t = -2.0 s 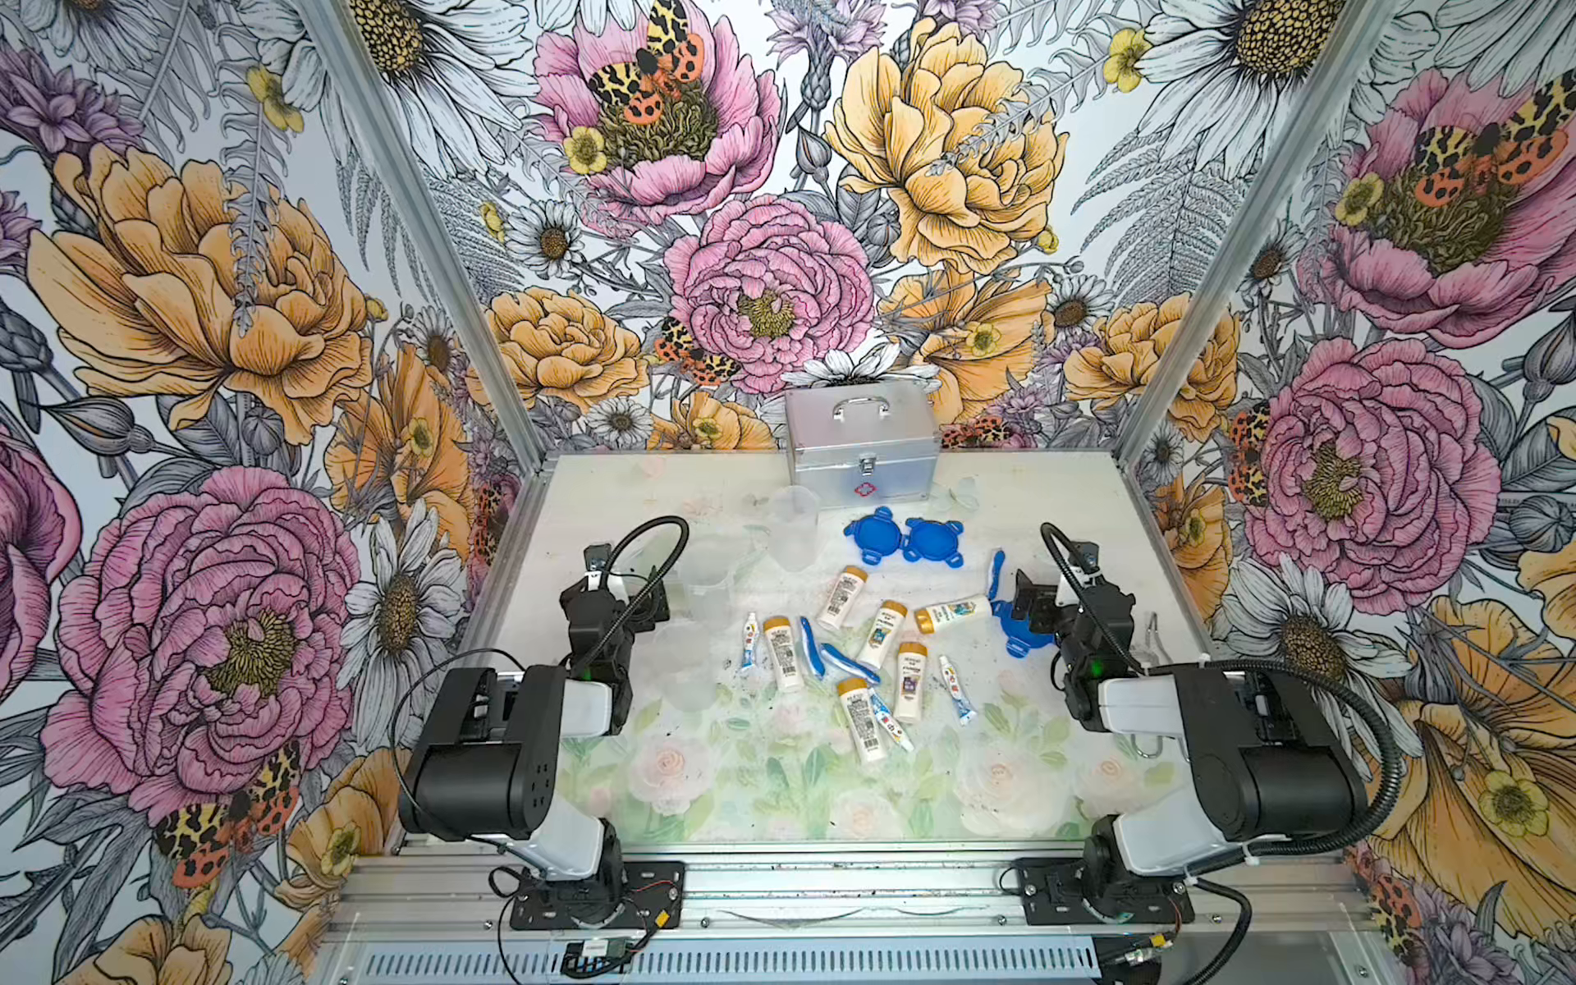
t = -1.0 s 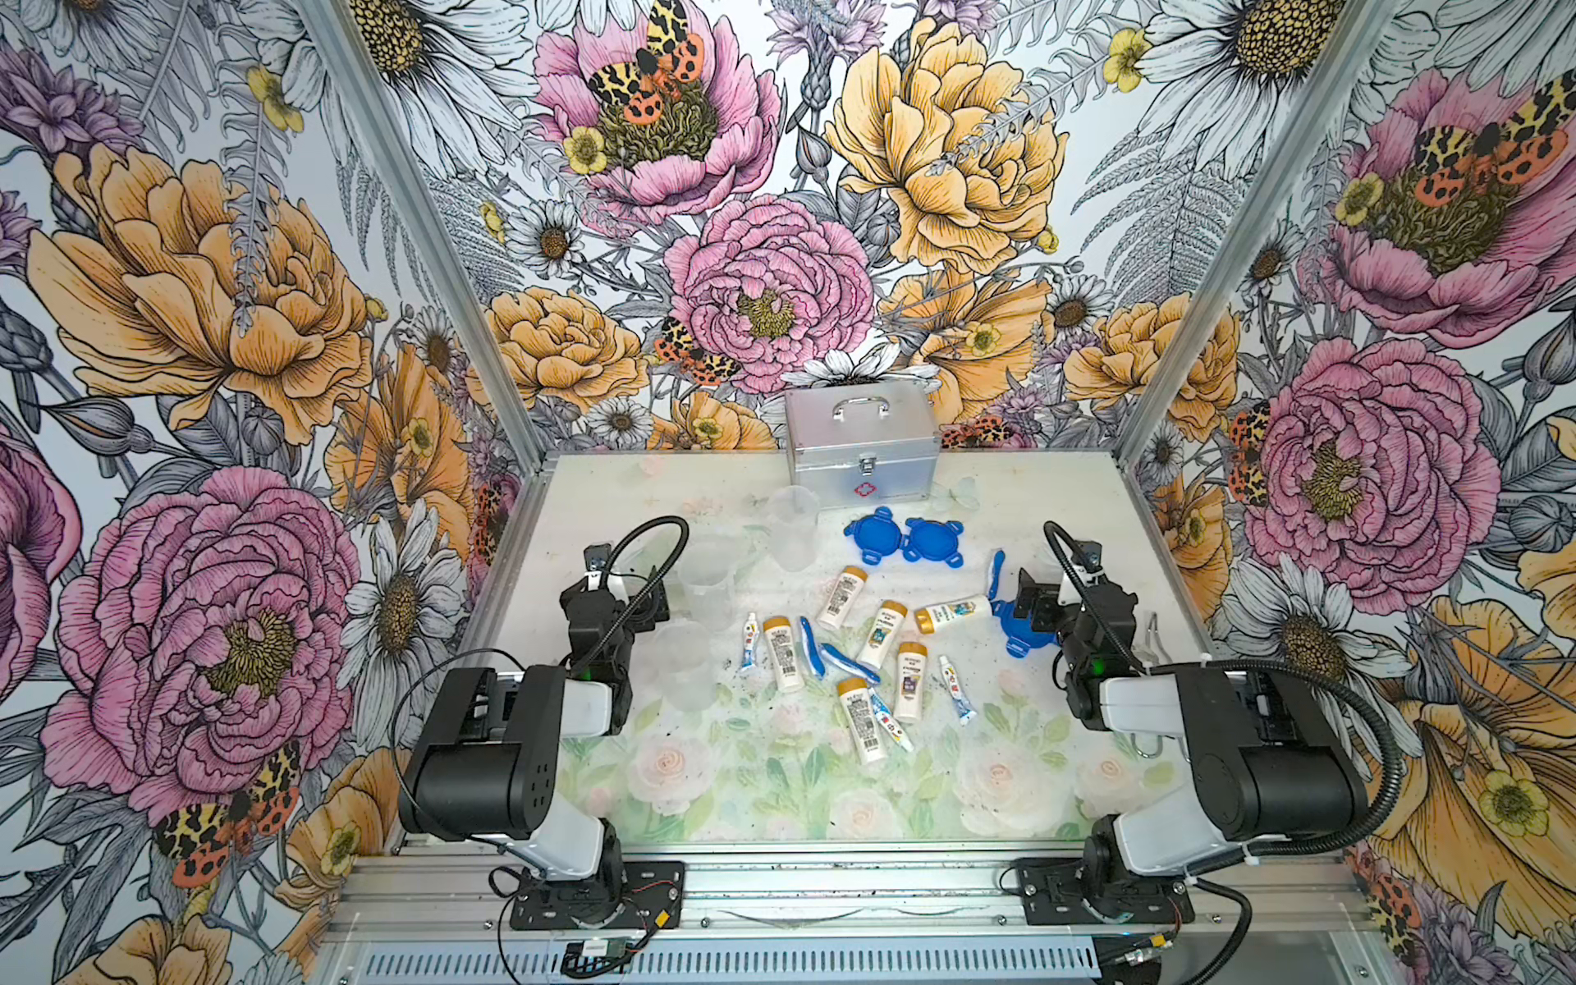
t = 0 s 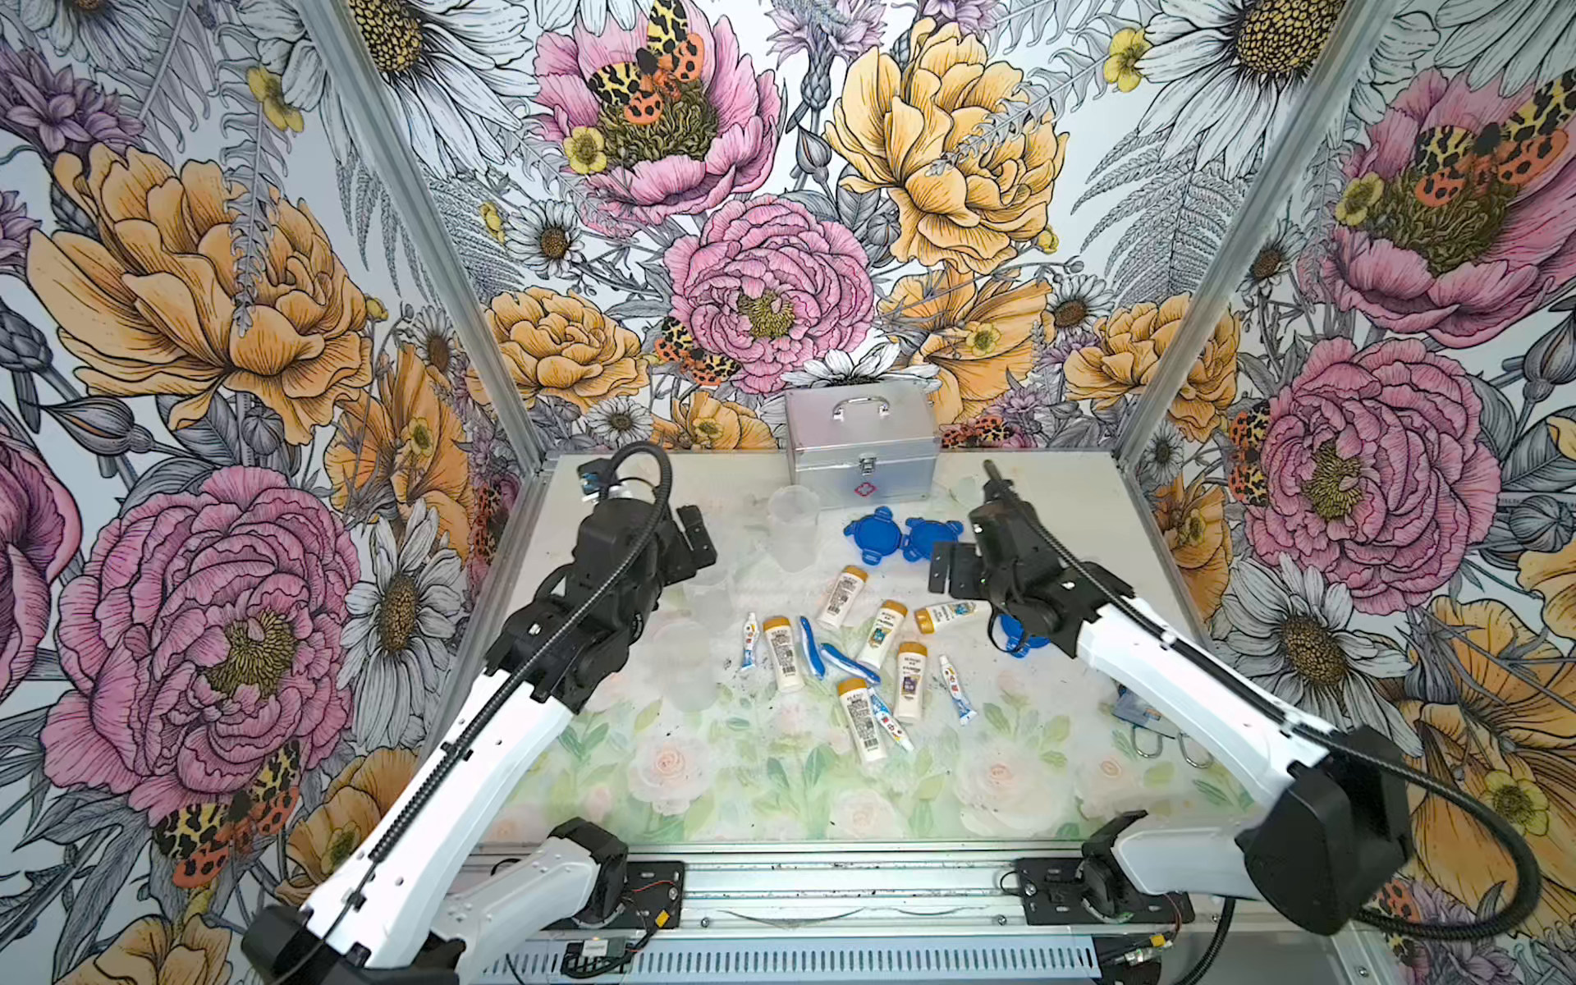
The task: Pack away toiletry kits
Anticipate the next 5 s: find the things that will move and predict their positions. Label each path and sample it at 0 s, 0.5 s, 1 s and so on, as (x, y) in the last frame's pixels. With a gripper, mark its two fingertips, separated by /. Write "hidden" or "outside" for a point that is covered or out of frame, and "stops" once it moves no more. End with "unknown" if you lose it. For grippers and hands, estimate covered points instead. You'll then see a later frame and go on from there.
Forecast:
white bottle with orange cap: (859, 719) (859, 719) hidden hidden hidden (815, 687) (783, 687) (776, 692) (772, 691) (736, 680) (649, 639)
robot's left gripper: (626, 537)/(696, 513) (715, 623)/(782, 601) (687, 666)/(751, 636) (685, 672)/(749, 642) (673, 688)/(740, 662) (710, 690)/(769, 665) (729, 685)/(779, 662) (747, 685)/(785, 668) (763, 685)/(779, 678) (724, 660)/(737, 654) (628, 620)/(645, 616)
robot's right gripper: (936, 555)/(1003, 560) (852, 702)/(912, 683) (828, 744)/(874, 726) (844, 745)/(882, 729) (856, 745)/(871, 737) (821, 722)/(833, 711) (785, 720)/(796, 707) (780, 728)/(790, 714) (780, 731)/(790, 717) (772, 726)/(813, 685) (844, 661)/(899, 649)

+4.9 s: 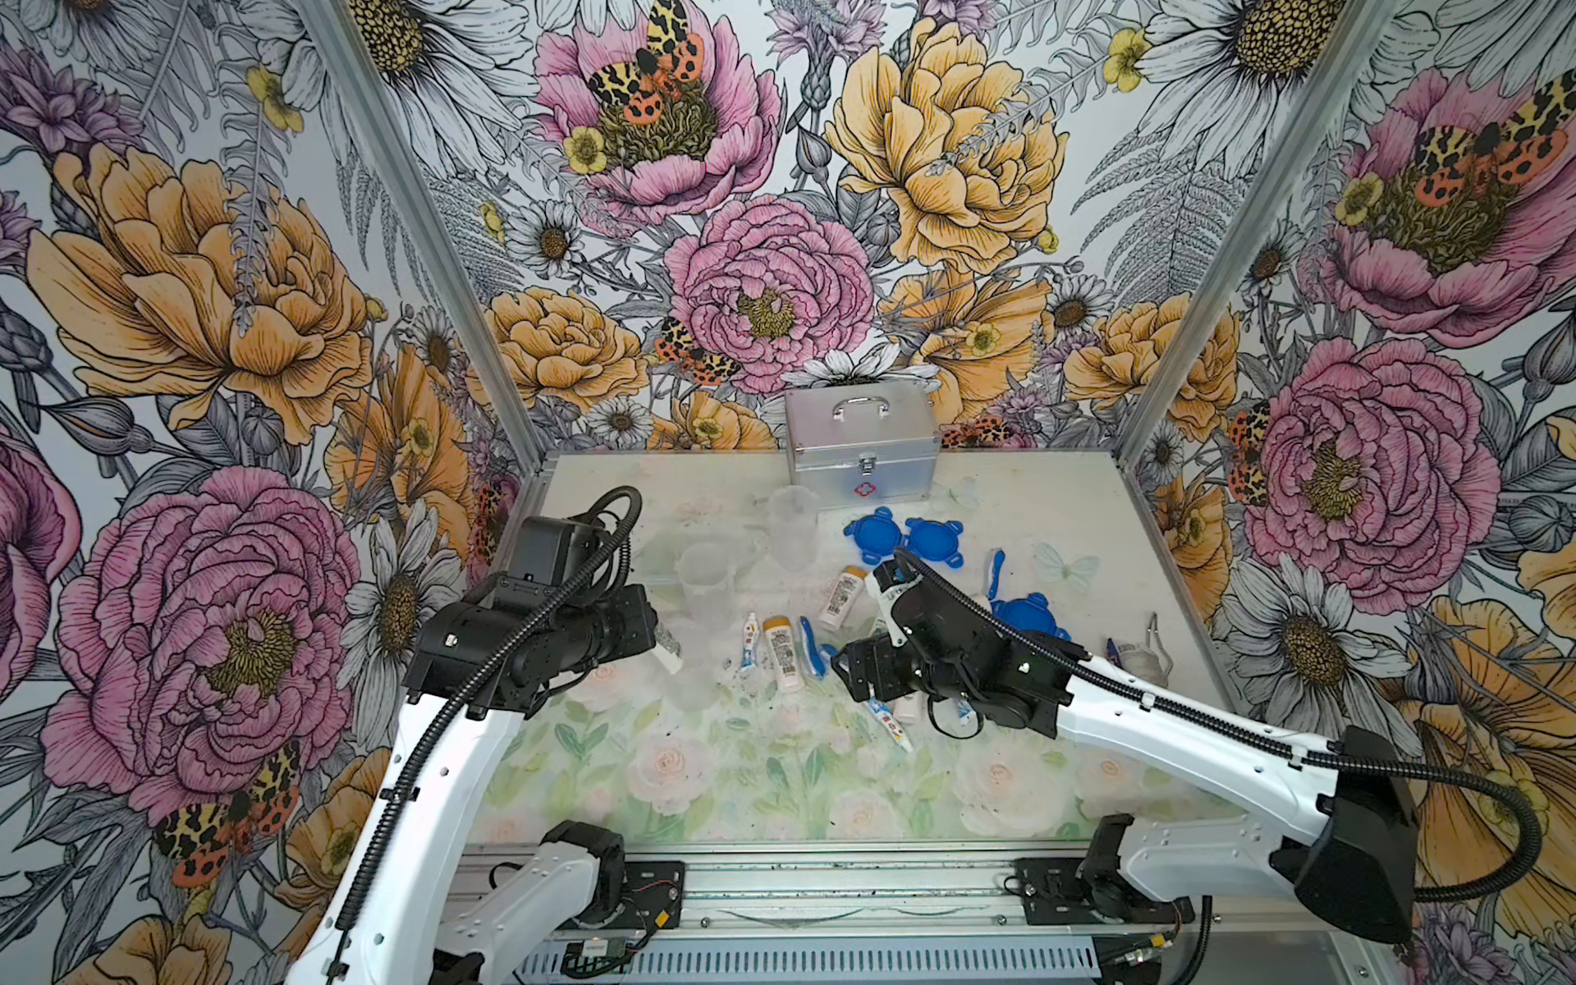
white bottle with orange cap: (655, 643) (646, 636) (660, 644) hidden hidden hidden hidden hidden (687, 680) stops
white bottle with orange cap: (911, 680) (911, 680) (911, 680) (911, 680) (911, 680) hidden hidden hidden (837, 665) (793, 675) (773, 678)
robot's left gripper: (637, 623)/(654, 618) (632, 611)/(649, 608) (657, 615)/(673, 614) (664, 640)/(681, 639) (668, 642)/(684, 641) (667, 650)/(687, 649) (667, 653)/(696, 650) (667, 639)/(728, 630) (719, 653)/(774, 631) (748, 662)/(790, 642) (755, 673)/(785, 658)
robot's right gripper: (832, 663)/(885, 646) (851, 667)/(908, 661) (838, 662)/(894, 657) (830, 666)/(880, 660) (879, 675)/(925, 678) (893, 697)/(937, 697) (899, 691)/(919, 691) (904, 699)/(919, 697) (833, 686)/(846, 678) (780, 694)/(792, 683) (768, 704)/(779, 692)

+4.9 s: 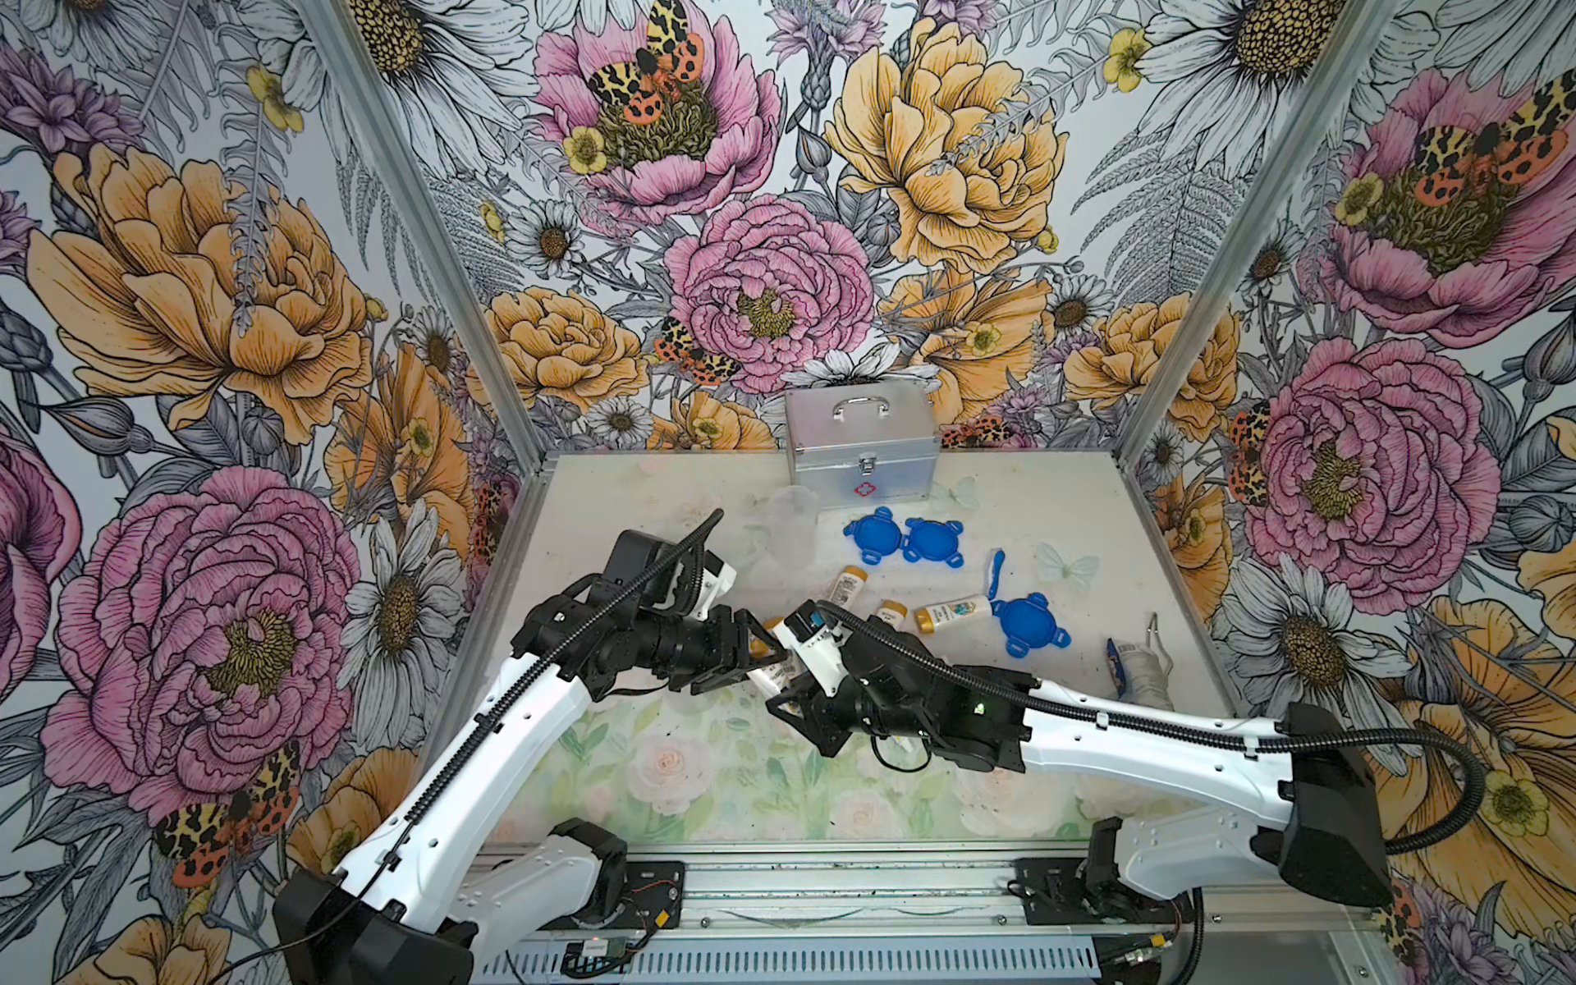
white bottle with orange cap: (778, 680) (752, 670) (701, 651) (652, 632) (659, 638) (668, 658) hidden hidden (675, 680) stops
robot's left gripper: (755, 670)/(785, 654) (761, 672)/(773, 666) (685, 616)/(699, 611) (627, 603)/(644, 598) (643, 611)/(660, 607) (656, 631)/(673, 630) (667, 644)/(683, 643) (666, 644)/(691, 642) (655, 624)/(707, 618) (682, 644)/(747, 635) (682, 648)/(747, 634)
robot's right gripper: (769, 704)/(780, 693) (763, 706)/(774, 694) (771, 684)/(820, 650) (830, 667)/(891, 649) (842, 664)/(905, 651) (851, 664)/(914, 653) (861, 665)/(924, 657) (876, 677)/(940, 671) (906, 701)/(968, 697) (861, 692)/(913, 676) (844, 696)/(886, 677)

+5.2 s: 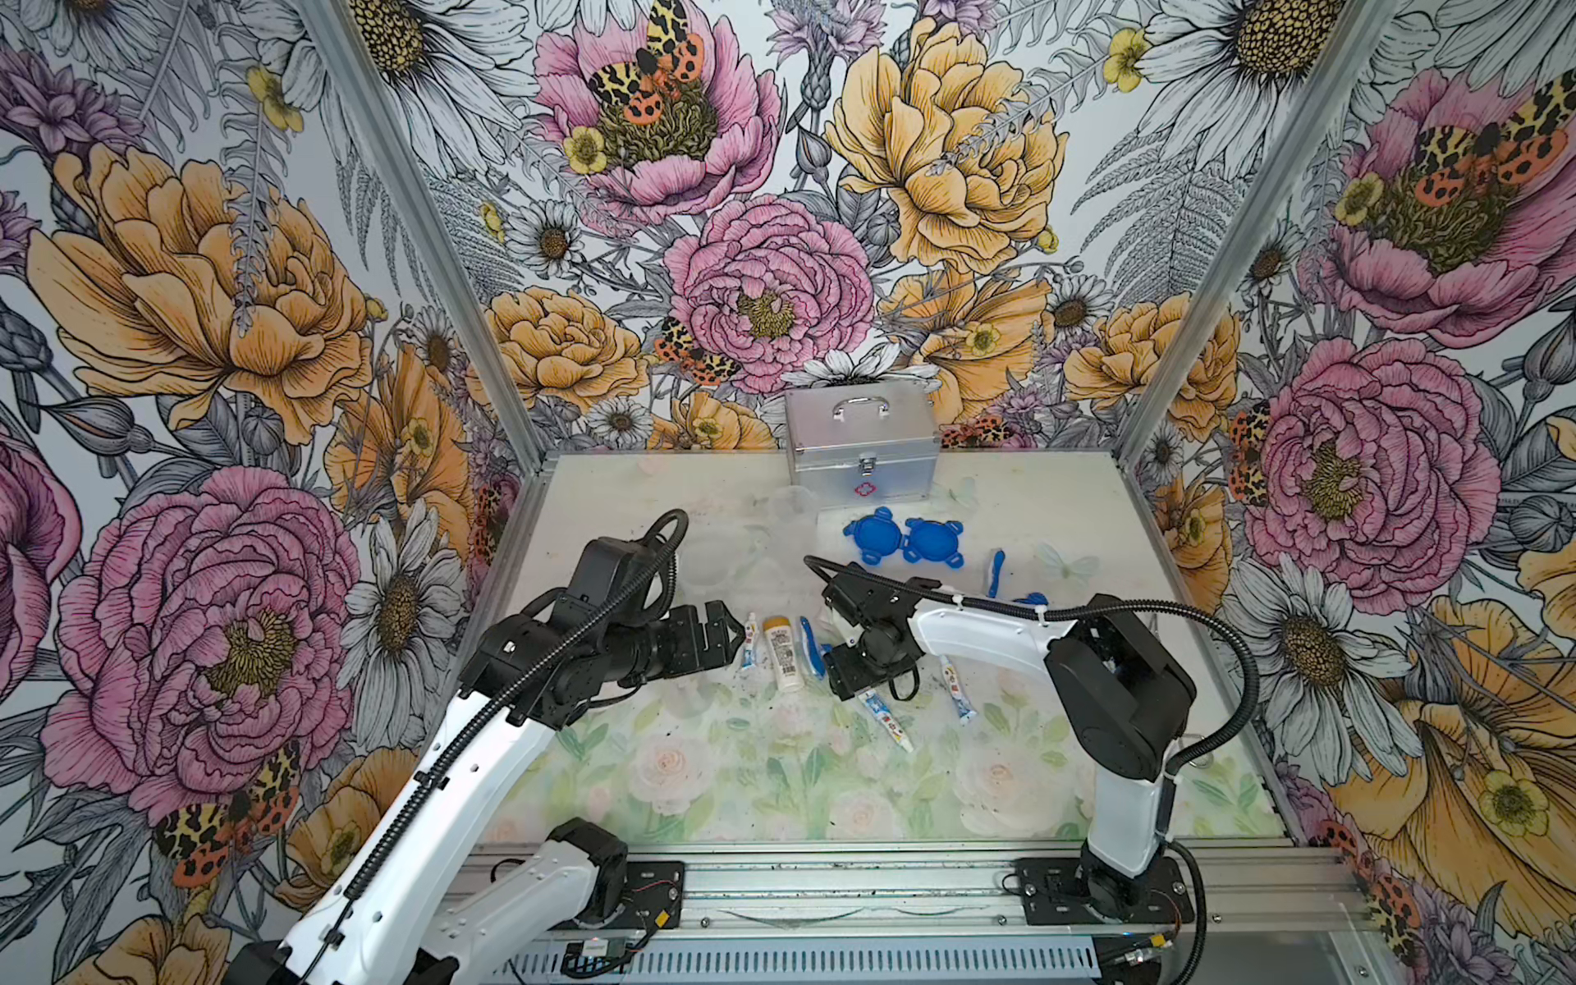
blue folding toothbrush: (850, 665) (847, 662) (837, 670) (820, 675) (789, 683) (767, 687) (757, 687) (729, 677) (673, 653) (658, 646) (670, 659)
robot's left gripper: (677, 651)/(742, 634) (656, 656)/(718, 631) (655, 659)/(717, 633) (672, 668)/(732, 642) (705, 670)/(755, 648) (722, 670)/(759, 653) (736, 667)/(754, 658) (732, 664)/(740, 659) (650, 614)/(662, 611) (632, 612)/(645, 610) (652, 622)/(664, 621)
robot's right gripper: (834, 688)/(874, 671) (838, 685)/(857, 675) (840, 695)/(850, 690) (851, 708)/(861, 702) (799, 714)/(808, 704) (770, 710)/(778, 700) (764, 711)/(772, 701) (752, 719)/(775, 692) (800, 687)/(843, 661) (836, 681)/(883, 668) (868, 685)/(916, 681)

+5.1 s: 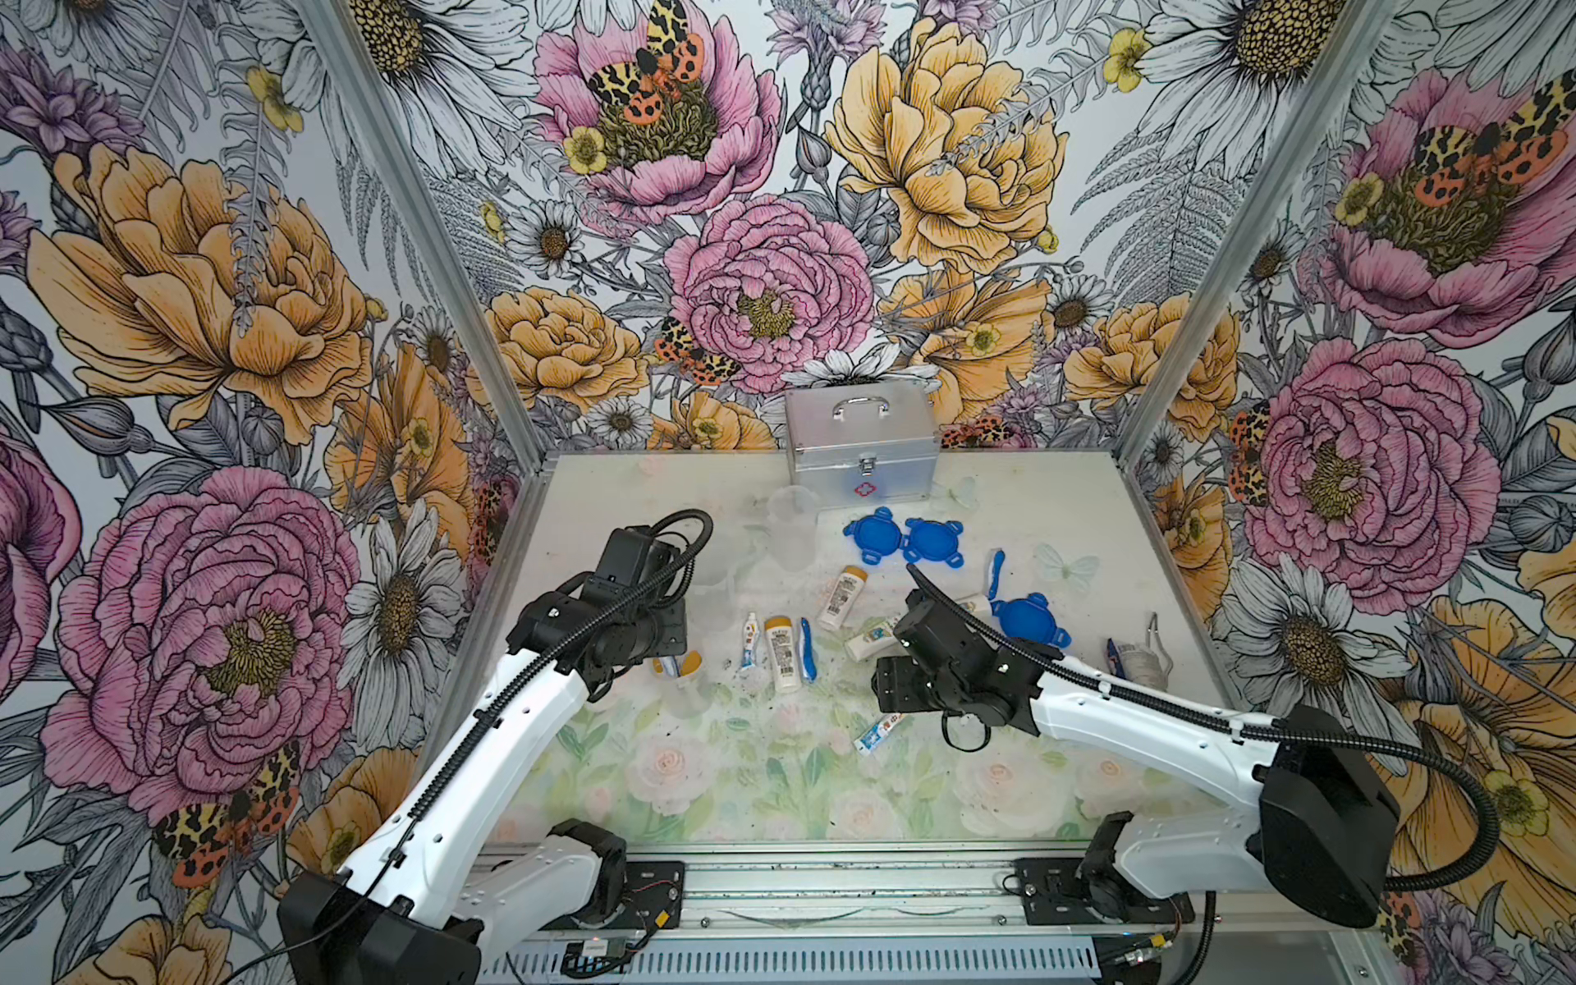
small toothpaste tube: hidden (955, 689) (955, 689) (955, 689) (955, 689) (934, 670) (862, 652) (790, 648) (744, 650) (703, 649) (671, 649)
robot's left gripper: (655, 625)/(667, 624) (655, 635)/(670, 634) (647, 634)/(683, 632) (642, 631)/(696, 626) (650, 637)/(703, 632) (661, 653)/(715, 642) (678, 636)/(729, 615) (721, 644)/(769, 621) (744, 642)/(757, 635) (722, 638)/(728, 635) (649, 613)/(654, 610)
robot's right gripper: (875, 682)/(923, 680) (918, 674)/(962, 680) (936, 698)/(968, 700) (950, 698)/(956, 698) (950, 697)/(954, 697) (945, 695)/(949, 695) (865, 669)/(868, 667) (769, 665)/(771, 663) (749, 669)/(751, 667) (736, 680)/(766, 653) (761, 673)/(800, 645)

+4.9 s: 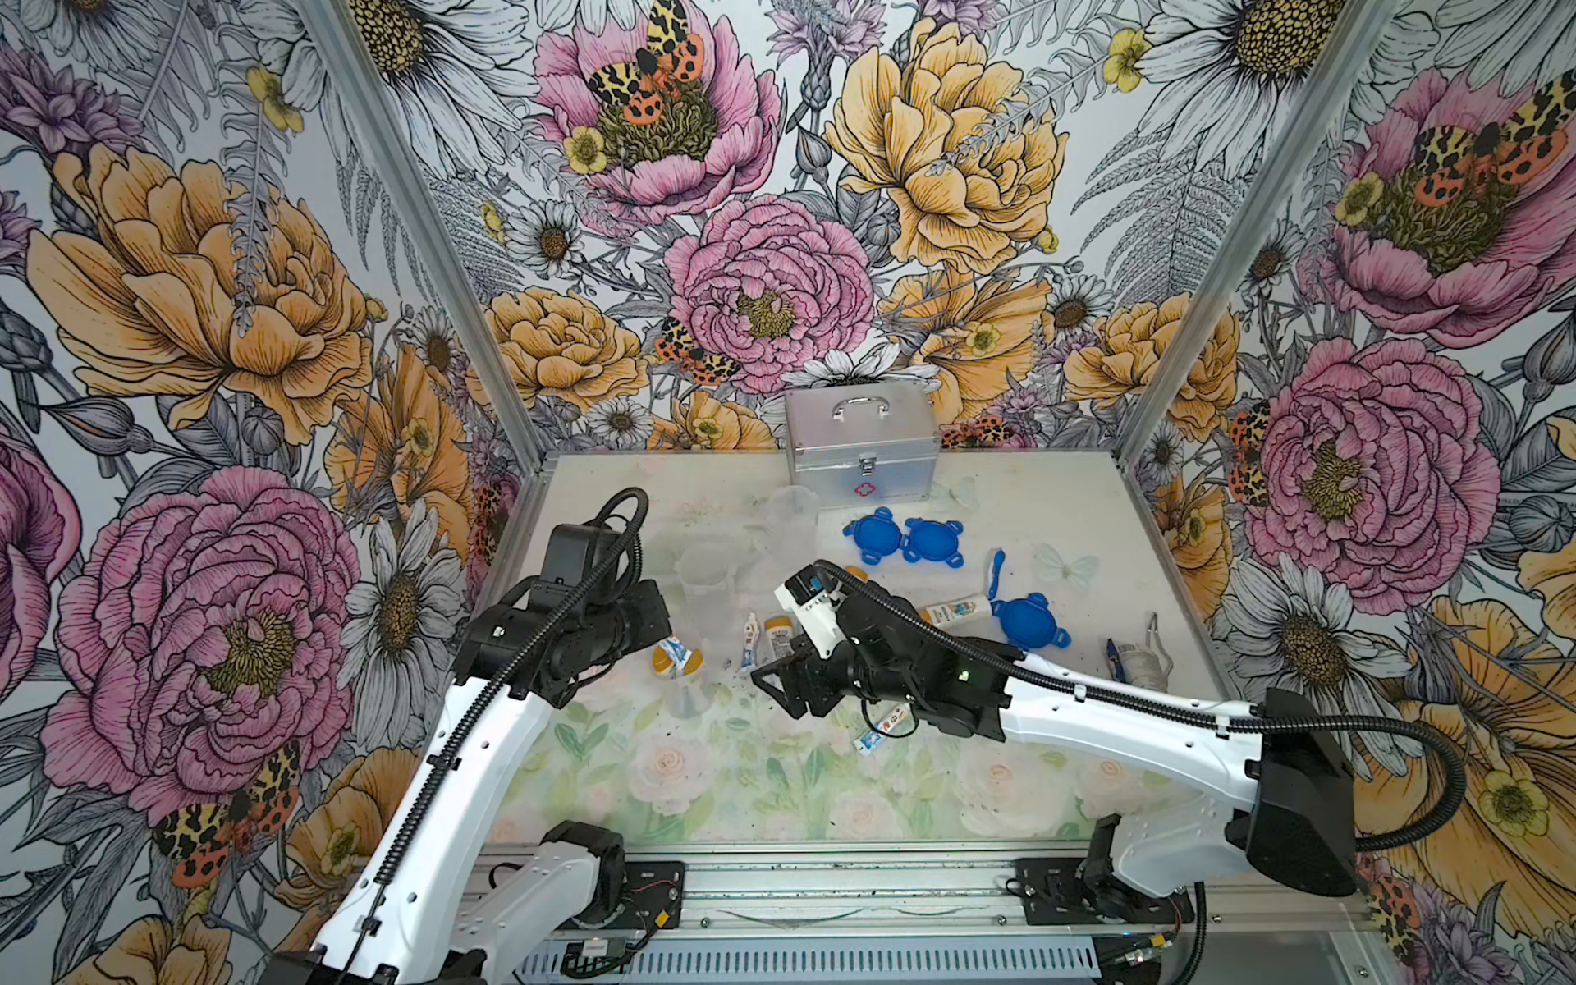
robot's left gripper: (654, 616)/(660, 613) (659, 608)/(665, 607) (665, 614)/(671, 613) (655, 636)/(679, 634) (641, 632)/(701, 624) (701, 635)/(772, 633) (710, 639)/(780, 637) (710, 641)/(779, 637) (720, 642)/(789, 638) (687, 633)/(753, 616) (606, 659)/(660, 624)
robot's right gripper: (754, 674)/(791, 645) (779, 667)/(823, 641) (793, 658)/(837, 635) (800, 661)/(844, 638) (866, 635)/(917, 628) (905, 664)/(964, 669) (987, 631)/(1048, 642) (1011, 606)/(1068, 612) (999, 622)/(1053, 626) (996, 633)/(1046, 631) (996, 636)/(1047, 634)

